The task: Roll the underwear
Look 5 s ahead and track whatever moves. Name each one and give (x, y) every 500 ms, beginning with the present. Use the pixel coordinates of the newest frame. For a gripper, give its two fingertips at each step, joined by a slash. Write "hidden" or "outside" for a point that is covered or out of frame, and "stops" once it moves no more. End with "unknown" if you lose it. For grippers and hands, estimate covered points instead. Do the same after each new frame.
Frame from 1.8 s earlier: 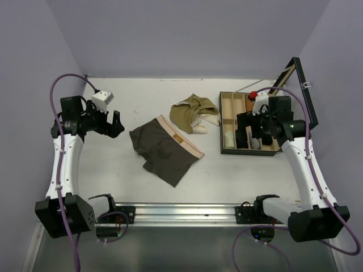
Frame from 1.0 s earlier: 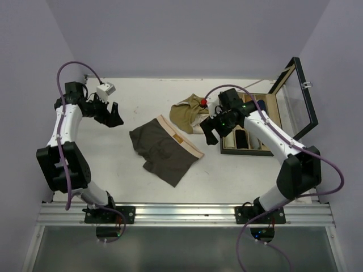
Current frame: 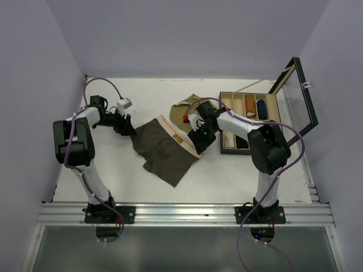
dark underwear with beige waistband: (166, 150) (166, 156) (166, 156) (165, 157) (164, 157) (163, 158) (165, 135) (168, 126) (166, 150) (165, 146) (166, 141)
robot's left gripper: (132, 129)/(137, 133) (132, 147)/(132, 147) (119, 128)/(126, 133) (140, 124)/(145, 127) (146, 125)/(149, 127) (147, 126)/(149, 127) (143, 118)/(143, 118) (129, 104)/(129, 104) (131, 129)/(131, 129) (136, 122)/(136, 122) (125, 117)/(131, 120)
robot's right gripper: (198, 153)/(203, 148) (201, 153)/(206, 148) (202, 147)/(209, 143) (204, 153)/(210, 151) (202, 149)/(208, 149) (199, 148)/(202, 149) (202, 136)/(202, 136) (209, 111)/(209, 111) (208, 136)/(208, 136) (199, 133)/(199, 133) (203, 132)/(207, 130)

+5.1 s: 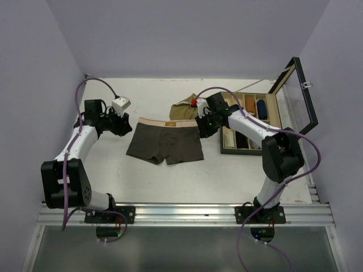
dark underwear with beige waistband: (166, 141) (161, 144) (160, 154) (159, 161) (162, 155) (162, 155) (164, 151) stops
olive underwear with cream waistband: (193, 114) (193, 114) (193, 114) (193, 114) (193, 114) (194, 114) (195, 113) (197, 113) (199, 111) (200, 108) (200, 106)
robot's left gripper: (127, 126)/(132, 129) (128, 137)/(133, 140) (127, 141)/(132, 144) (133, 144)/(136, 146) (145, 132)/(149, 134) (135, 111)/(139, 114) (137, 115)/(141, 118) (140, 120)/(143, 122) (149, 126)/(152, 129) (147, 137)/(150, 139) (137, 115)/(140, 117)
robot's right gripper: (200, 137)/(202, 136) (184, 166)/(184, 166) (162, 158)/(162, 157) (179, 173)/(179, 172) (174, 158)/(176, 156) (169, 124)/(173, 120) (172, 128)/(179, 121) (183, 125)/(189, 121) (186, 121)/(193, 118) (187, 111)/(196, 107) (182, 110)/(187, 106)

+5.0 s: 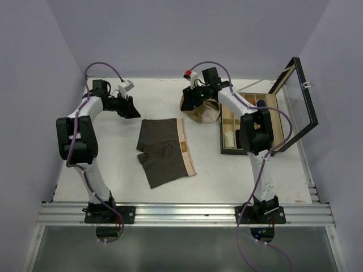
dark underwear with beige waistband: (165, 151) (165, 151) (165, 151) (163, 148) (158, 144) (155, 138) (158, 136) (156, 146) (154, 155) (151, 160) (149, 162)
robot's left gripper: (137, 113)/(140, 116) (140, 116)/(143, 118) (142, 117)/(145, 119) (145, 119)/(146, 120) (145, 119)/(145, 119) (143, 104)/(143, 104) (139, 108)/(139, 108) (137, 128)/(137, 128) (136, 145)/(136, 145) (134, 163)/(134, 163) (132, 160)/(134, 164)
robot's right gripper: (181, 110)/(186, 106) (176, 121)/(180, 116) (178, 121)/(181, 116) (181, 121)/(183, 118) (181, 120)/(181, 120) (180, 111)/(180, 111) (180, 106)/(180, 106) (180, 128)/(180, 128) (180, 142)/(180, 142) (177, 159)/(177, 159) (173, 168)/(175, 164)

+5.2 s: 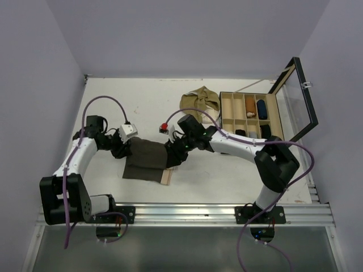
dark underwear with beige waistband: (148, 162) (149, 157) (152, 148) (152, 148) (152, 148) (152, 148) (152, 149) (153, 149) stops
robot's left gripper: (130, 148)/(132, 153) (123, 136)/(128, 140) (123, 135)/(127, 140) (151, 133)/(154, 139) (169, 143)/(171, 149) (173, 141)/(175, 145) (173, 143)/(173, 143) (174, 143)/(174, 143) (173, 144)/(173, 144) (169, 137)/(169, 137) (168, 136)/(168, 136)
robot's right gripper: (166, 167)/(168, 164) (163, 176)/(164, 175) (176, 149)/(176, 148) (182, 157)/(184, 158) (179, 157)/(180, 158) (178, 156)/(181, 158) (179, 156)/(180, 157) (180, 156)/(181, 157) (184, 154)/(185, 154) (180, 146)/(185, 147) (177, 138)/(177, 138)

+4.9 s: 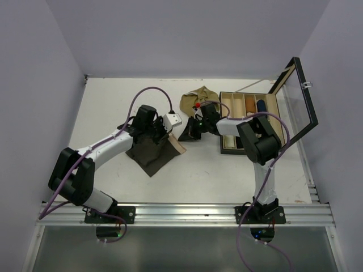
robot's left gripper: (169, 136)/(169, 136) (168, 136)/(168, 136) (168, 135)/(168, 135) (168, 135)/(168, 135) (167, 131)/(167, 131) (166, 130)/(166, 130) (169, 132)/(169, 132) (177, 148)/(177, 148) (181, 153)/(181, 153) (181, 158)/(181, 158) (182, 156)/(182, 156)
robot's right gripper: (179, 139)/(179, 140) (174, 133)/(174, 134) (168, 130)/(169, 131) (168, 136)/(168, 136) (174, 131)/(175, 132) (169, 135)/(170, 136) stops

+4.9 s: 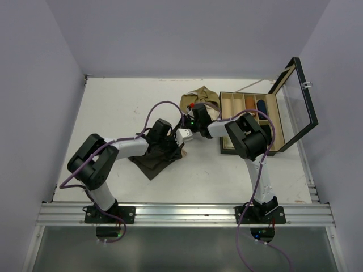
robot's left gripper: (182, 156)/(182, 156) (182, 154)/(182, 154) (185, 153)/(185, 153) (186, 153)/(186, 153) (186, 154)/(186, 154) (186, 154)/(186, 154) (186, 154)/(186, 154) (183, 156)/(183, 156) (163, 150)/(164, 153) (155, 162)/(156, 164) (155, 165)/(155, 165)
robot's right gripper: (169, 136)/(169, 136) (169, 136)/(169, 136) (169, 137)/(169, 137) (177, 135)/(178, 136) (185, 132)/(186, 133) (191, 146)/(191, 146) (187, 148)/(187, 148) (184, 151)/(185, 151) stops

